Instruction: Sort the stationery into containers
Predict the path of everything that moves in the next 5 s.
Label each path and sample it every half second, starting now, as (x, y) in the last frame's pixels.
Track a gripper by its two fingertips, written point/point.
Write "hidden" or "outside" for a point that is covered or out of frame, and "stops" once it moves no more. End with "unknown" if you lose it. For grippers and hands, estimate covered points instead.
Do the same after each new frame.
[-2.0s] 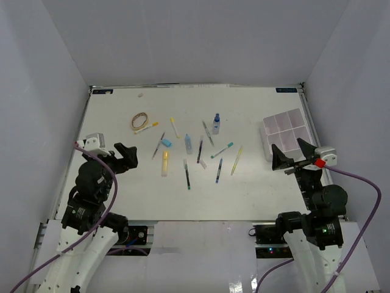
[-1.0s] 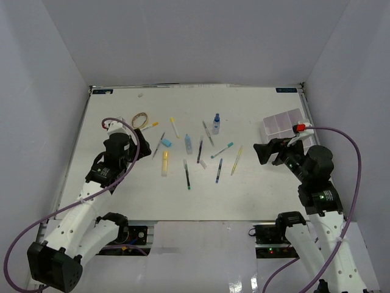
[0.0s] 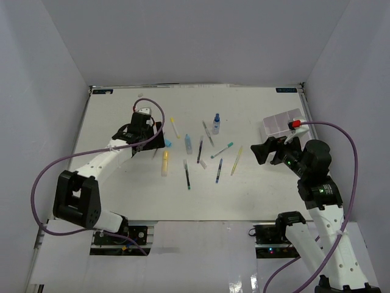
clear pen with blue-purple tip: (158, 145) (158, 145) (157, 140) (156, 133) (179, 116) (187, 120) (187, 122) (190, 126) hidden hidden hidden
robot's left gripper: (144, 146)/(162, 144) (149, 151)/(161, 151) (153, 149)/(154, 149) (153, 145)/(154, 145) (176, 128)/(177, 129) (183, 133)/(183, 134) (180, 136)/(181, 136) (177, 132)/(184, 139) (169, 132)/(185, 140) (161, 138)/(179, 142) (159, 137)/(178, 141)
robot's right gripper: (252, 145)/(269, 140) (251, 149)/(269, 142) (253, 150)/(271, 142) (250, 149)/(268, 143) (235, 130)/(249, 123) (197, 119)/(211, 110) (183, 117)/(191, 112) (185, 116)/(186, 115) (257, 97)/(258, 97) (300, 102)/(302, 102) (300, 104)/(303, 105)

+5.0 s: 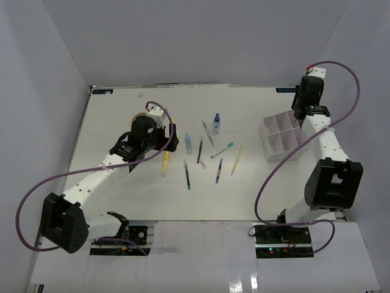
thin yellow pen: (236, 161) (236, 161) (236, 161) (236, 161) (236, 161) (236, 161) (236, 161) (240, 157) (245, 140) hidden hidden
robot's left gripper: (159, 137)/(178, 141) (159, 137)/(178, 141) (160, 141)/(178, 144) (158, 145)/(176, 147) (155, 145)/(174, 147) stops
robot's right gripper: (302, 103)/(304, 103) (291, 104)/(307, 108) (260, 124)/(278, 125) (242, 151)/(258, 150) (240, 148)/(251, 151) (240, 151)/(246, 152) (238, 151)/(244, 153) (241, 151)/(242, 151) (268, 99)/(269, 99) (297, 82)/(298, 82) (299, 90)/(300, 90)

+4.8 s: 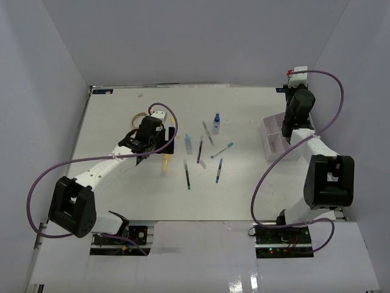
clear grey-green pen: (208, 133) (208, 133) (208, 133) (208, 133) (208, 133) (208, 133) (208, 133) (206, 134) (205, 129) (205, 114) hidden
robot's left gripper: (153, 144)/(172, 147) (153, 144)/(172, 147) (152, 143)/(172, 145) (146, 138)/(166, 139) (134, 131)/(155, 129) (135, 131)/(156, 129) stops
robot's right gripper: (299, 83)/(300, 83) (293, 98)/(299, 98) (278, 89)/(294, 88) (203, 100)/(213, 93) (188, 122)/(196, 117) (197, 123)/(204, 121) (200, 126)/(207, 124) (200, 127)/(204, 126) (199, 127)/(200, 126) (210, 86)/(211, 85) (285, 88)/(286, 88)

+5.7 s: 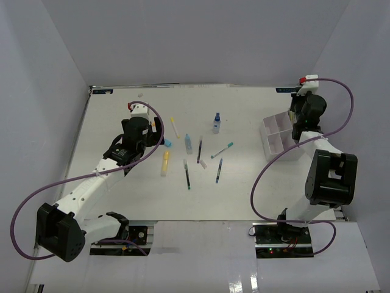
robot's left gripper: (140, 133)/(160, 132) (140, 133)/(161, 132) (143, 134)/(163, 133) (148, 140)/(167, 139) (132, 139)/(150, 135) (132, 139)/(149, 136) (136, 138)/(152, 135) (135, 139)/(152, 138) (133, 136)/(149, 137) (134, 132)/(150, 134) (138, 132)/(151, 133)
robot's right gripper: (296, 93)/(298, 93) (290, 105)/(299, 105) (289, 98)/(311, 100) (265, 128)/(281, 130) (251, 140)/(267, 137) (248, 141)/(265, 136) (248, 141)/(265, 136) (247, 142)/(264, 136) stops

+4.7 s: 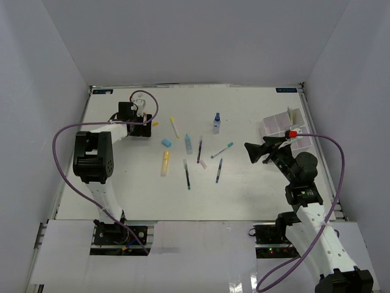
white marker with orange cap: (146, 128) (149, 128) (150, 128) (150, 128) (152, 128) (159, 129) (172, 130) (179, 130) (186, 128) (247, 114) hidden
robot's left gripper: (135, 132)/(151, 133) (140, 134)/(152, 135) (145, 136)/(156, 138) (147, 133)/(155, 133) (152, 133)/(152, 133) (160, 131)/(161, 131) (174, 136)/(174, 137) (174, 137)/(175, 137) (170, 132)/(177, 139) (156, 130)/(174, 136) (149, 136)/(167, 138)
robot's right gripper: (246, 143)/(263, 137) (245, 144)/(262, 138) (245, 144)/(262, 138) (245, 144)/(262, 138) (245, 144)/(262, 138) (233, 145)/(247, 135) (194, 127)/(205, 116) (174, 124)/(183, 118) (177, 123)/(178, 122) (250, 108)/(253, 108) (278, 109)/(280, 109)

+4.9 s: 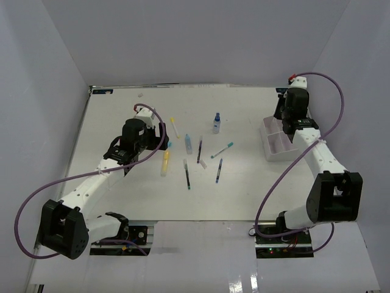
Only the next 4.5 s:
robot's right gripper: (279, 108)/(281, 108) (274, 117)/(276, 117) (267, 117)/(279, 118) (248, 112)/(264, 113) (229, 140)/(238, 143) (226, 142)/(232, 146) (225, 145)/(229, 148) (224, 146)/(225, 147) (225, 122)/(226, 123) (266, 100)/(267, 100)

